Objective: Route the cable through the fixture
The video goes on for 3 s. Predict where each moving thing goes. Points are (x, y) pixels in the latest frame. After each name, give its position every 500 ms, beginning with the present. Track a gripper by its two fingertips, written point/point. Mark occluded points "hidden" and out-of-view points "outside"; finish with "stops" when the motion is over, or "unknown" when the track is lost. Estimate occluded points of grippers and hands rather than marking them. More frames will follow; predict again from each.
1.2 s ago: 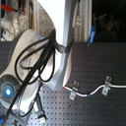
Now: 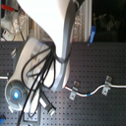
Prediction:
robot gripper: (41, 78)/(41, 81) (34, 81)/(34, 84) (29, 82)/(29, 85) (30, 82)/(29, 85) (35, 78)/(34, 81) (35, 75)/(34, 79) (34, 73)/(33, 76)

